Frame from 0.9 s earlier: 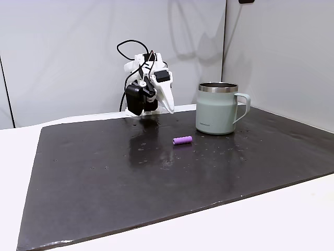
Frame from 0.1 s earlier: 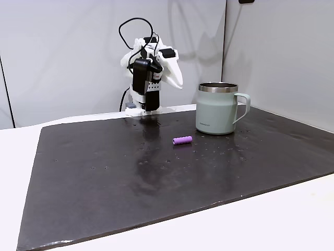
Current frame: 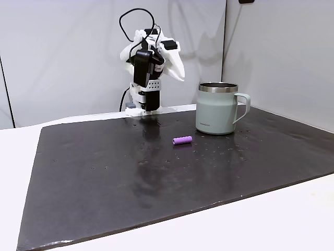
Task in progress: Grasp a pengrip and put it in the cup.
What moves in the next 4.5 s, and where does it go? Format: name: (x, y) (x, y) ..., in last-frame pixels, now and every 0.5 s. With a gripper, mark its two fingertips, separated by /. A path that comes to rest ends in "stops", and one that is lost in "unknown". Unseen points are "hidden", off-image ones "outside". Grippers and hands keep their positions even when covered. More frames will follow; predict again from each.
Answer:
purple pen grip: (182, 140) (182, 140) (182, 140) (182, 140) (182, 140) (181, 139) (183, 100) (186, 52) (219, 56) hidden
white robot gripper: (184, 79)/(182, 81) (188, 66)/(185, 69) (191, 86)/(184, 89) (187, 121)/(179, 117) (183, 143)/(177, 137) (181, 142)/(177, 137) (183, 102)/(178, 100) (186, 53)/(179, 52) (221, 58)/(214, 58) (233, 53)/(213, 63)

